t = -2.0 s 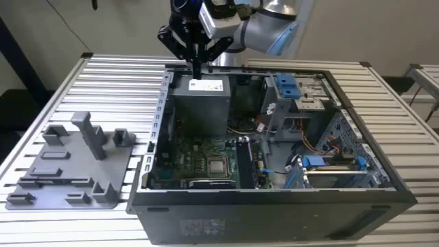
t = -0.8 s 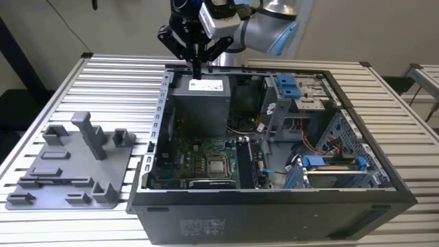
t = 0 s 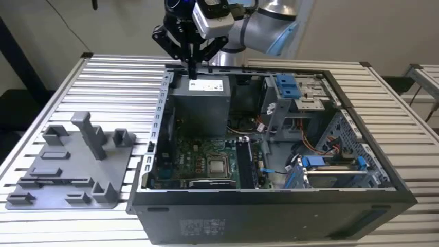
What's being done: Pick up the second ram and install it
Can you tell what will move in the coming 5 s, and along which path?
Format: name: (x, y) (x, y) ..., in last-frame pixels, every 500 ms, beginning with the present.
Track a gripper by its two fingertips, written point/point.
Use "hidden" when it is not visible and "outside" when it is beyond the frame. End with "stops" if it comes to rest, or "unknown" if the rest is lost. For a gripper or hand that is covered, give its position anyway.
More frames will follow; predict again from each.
gripper: (193, 77)/(192, 77) (188, 77)/(187, 77) (181, 77)/(180, 77) (174, 77)/(173, 77) (168, 77)/(168, 77) (161, 77)/(161, 77) (155, 77)/(155, 77) (148, 77)/(148, 77) (141, 77)/(141, 77) (134, 77)/(134, 77) (128, 78)/(128, 78)

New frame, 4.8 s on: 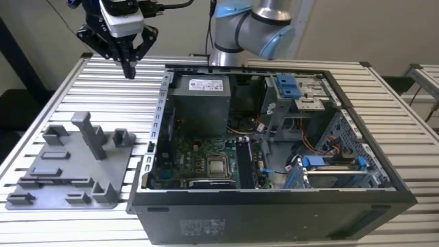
gripper: (130, 77)/(130, 77) (125, 78)/(124, 78) (120, 78)/(119, 78) (115, 78)/(114, 78) (110, 78)/(109, 78) (109, 78)/(109, 78) (109, 78)/(108, 78) (108, 78)/(108, 78) (103, 78)/(103, 78) (96, 78)/(96, 78) (88, 78)/(88, 78)

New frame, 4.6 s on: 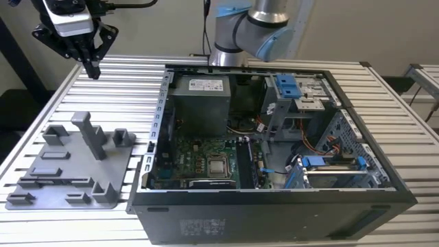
gripper: (94, 78)/(94, 78) (87, 78)/(87, 78) (79, 78)/(79, 78) (72, 78)/(71, 78) (64, 78)/(64, 78) (57, 78)/(57, 78) (51, 78)/(50, 78) (44, 79)/(44, 79) (38, 79)/(38, 79) (36, 79)/(36, 79) (35, 81)/(34, 81)

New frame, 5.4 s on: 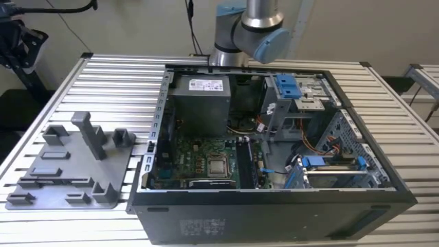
gripper: (31, 86)/(31, 86) (25, 95)/(25, 95) (19, 103)/(19, 103) (14, 111)/(13, 111) (11, 115)/(11, 115) stops

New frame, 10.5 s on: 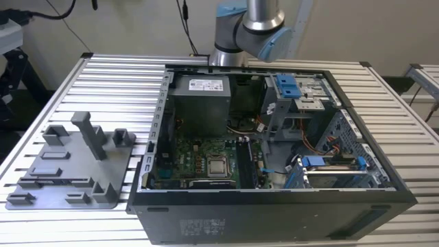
gripper: (7, 122)/(6, 122) (7, 122)/(7, 122) (8, 122)/(8, 123) (9, 123)/(9, 123) (12, 121)/(11, 121) (13, 118)/(13, 118) (13, 118)/(13, 118) (13, 118)/(13, 118) (14, 116)/(13, 117) (12, 115)/(12, 116) (10, 116)/(10, 116)

